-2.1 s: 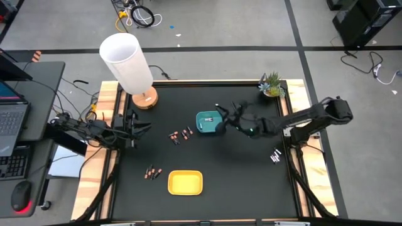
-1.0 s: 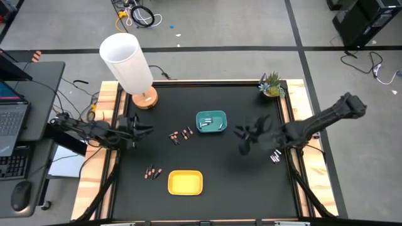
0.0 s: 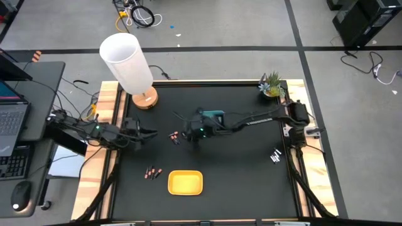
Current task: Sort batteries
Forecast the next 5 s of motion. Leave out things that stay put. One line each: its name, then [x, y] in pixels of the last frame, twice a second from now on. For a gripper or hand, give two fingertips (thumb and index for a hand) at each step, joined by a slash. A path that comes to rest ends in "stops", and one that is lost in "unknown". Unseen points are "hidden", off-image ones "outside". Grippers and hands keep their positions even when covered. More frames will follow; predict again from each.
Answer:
black and copper battery: [173, 134] [173, 134] [173, 134] hidden hidden hidden hidden [171, 132] [175, 149] [179, 166] [182, 176]
left gripper: [158, 131]/[158, 134] [156, 138]/[155, 143] [170, 133]/[168, 139] [173, 132]/[171, 139] [176, 131]/[173, 138] [177, 131]/[174, 138] [175, 132]/[174, 137] [173, 130]/[172, 134] [177, 148]/[176, 152] [182, 165]/[179, 169] [181, 166]/[177, 174]
right gripper: [183, 127]/[183, 134] [188, 127]/[188, 134] [203, 134]/[204, 141] [209, 136]/[210, 144] [214, 138]/[215, 147] stops

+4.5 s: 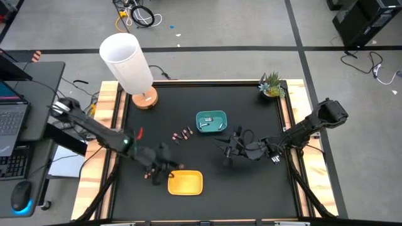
black and copper battery: [179, 166] [182, 176] [185, 184] [185, 182] [185, 177] [185, 177] [185, 177] [185, 177] [185, 177] hidden [185, 177]
black and copper battery: [176, 141] [176, 141] [176, 141] hidden hidden hidden hidden hidden hidden hidden [186, 183]
left gripper: [182, 165]/[179, 169] [181, 166]/[177, 174] [181, 161]/[176, 172] [183, 136]/[179, 146] [180, 138]/[176, 144] [185, 141]/[182, 147] [190, 145]/[188, 149] [197, 147]/[196, 150] [200, 161]/[198, 164] [191, 182]/[187, 189] [188, 172]/[184, 183]
right gripper: [214, 138]/[215, 146] [214, 141]/[215, 148] [214, 144]/[216, 151] [216, 146]/[220, 155] [216, 144]/[220, 152] [217, 143]/[220, 151] [217, 141]/[220, 149] [218, 140]/[221, 148] stops

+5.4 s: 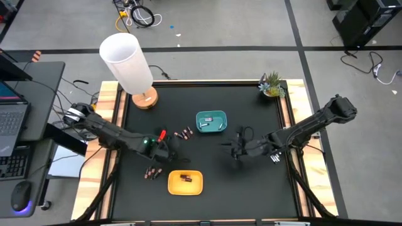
black and copper battery: [158, 173] [158, 173] [158, 173] hidden hidden hidden hidden hidden [163, 167] hidden hidden
left gripper: [182, 152]/[176, 162] [185, 132]/[183, 144] [175, 148]/[169, 159] [166, 165]/[158, 175] [163, 170]/[155, 178] [163, 171]/[155, 179] [161, 172]/[156, 177] [163, 169]/[160, 172] [174, 170]/[170, 175] [187, 174]/[183, 181] [188, 165]/[183, 180]
right gripper: [220, 144]/[223, 151] [234, 129]/[234, 136] [238, 131]/[240, 140] [239, 133]/[250, 144] [239, 133]/[251, 144] [239, 133]/[251, 144] [240, 134]/[252, 145] [240, 134]/[252, 145] [240, 134]/[252, 147] [244, 138]/[255, 150] [251, 143]/[260, 155]

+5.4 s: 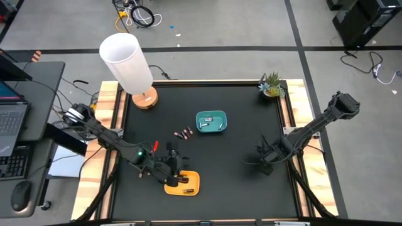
left gripper: [190, 158]/[183, 178] [182, 154]/[176, 175] [180, 152]/[175, 172] [175, 151]/[170, 170] [173, 151]/[168, 169] [174, 151]/[168, 169] [172, 153]/[165, 170] [169, 153]/[162, 169] [168, 149]/[163, 163] [167, 141]/[164, 155] [168, 135]/[166, 149]
right gripper: [257, 148]/[263, 158] [266, 150]/[273, 161] [269, 155]/[275, 162] [270, 157]/[275, 162] [259, 152]/[263, 156] [228, 132]/[229, 136] [211, 121]/[212, 127] [214, 125]/[217, 133] [209, 137]/[213, 144] [192, 136]/[194, 143] [184, 121]/[186, 128]

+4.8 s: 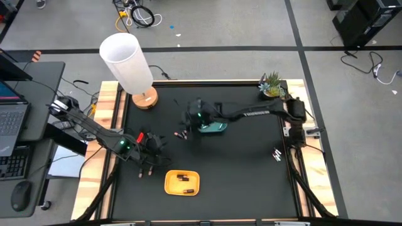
black and copper battery: [178, 136] [178, 136] [178, 136] hidden hidden hidden hidden hidden [188, 183] stops
left gripper: [165, 136]/[163, 151] [172, 132]/[169, 146] [181, 130]/[177, 141] [180, 133]/[178, 138] [179, 131]/[177, 135] [180, 147]/[178, 151] [182, 161]/[179, 165] [186, 176]/[183, 180] [189, 178]/[185, 188] [191, 160]/[187, 171] [190, 134]/[186, 145]
right gripper: [180, 123]/[182, 131] [190, 117]/[192, 125] [204, 117]/[205, 124] [205, 119]/[206, 126] [205, 119]/[206, 126] [205, 120]/[206, 127] [204, 127]/[205, 134] [206, 136]/[207, 143] [210, 145]/[211, 151] [221, 153]/[223, 160] [231, 159]/[234, 165]
hand on the left: outside outside outside outside outside outside outside outside [312, 3]/[319, 18] [314, 13]/[316, 29] [314, 10]/[311, 28]
hand on the right: outside outside outside outside outside outside outside [273, 15]/[276, 20] outside [330, 62]/[334, 67] [338, 81]/[340, 88]

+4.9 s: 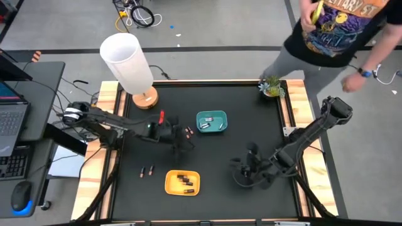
black and copper battery: [186, 134] hidden hidden hidden hidden hidden [188, 188] stops
left gripper: [190, 135]/[187, 146] [190, 130]/[185, 139] [190, 131]/[185, 138] [190, 132]/[186, 137] [191, 147]/[189, 151] [191, 185]/[188, 189] [191, 180]/[186, 189] [188, 160]/[180, 181] stops
right gripper: [231, 159]/[234, 166] [234, 158]/[237, 164] [235, 158]/[238, 164] [234, 158]/[238, 164] [234, 157]/[237, 164] [231, 157]/[235, 163] [235, 156]/[239, 163] [255, 149]/[259, 158] [259, 149]/[264, 158] stops
hand on the left: [317, 6]/[315, 27] [300, 27]/[295, 34] [276, 35]/[267, 41] [274, 28]/[270, 33] [271, 24]/[268, 30] [273, 15]/[270, 21] [271, 19]/[266, 26] [265, 21]/[261, 29] [257, 23]/[254, 28] outside outside
hand on the right: [342, 83]/[345, 91] [322, 70]/[323, 78] [289, 16]/[291, 27] [268, 10]/[268, 20] [318, 62]/[321, 68] [317, 51]/[320, 56] [315, 51]/[317, 56] [298, 56]/[301, 61] [255, 54]/[258, 60] [210, 52]/[213, 58] [160, 46]/[163, 52]

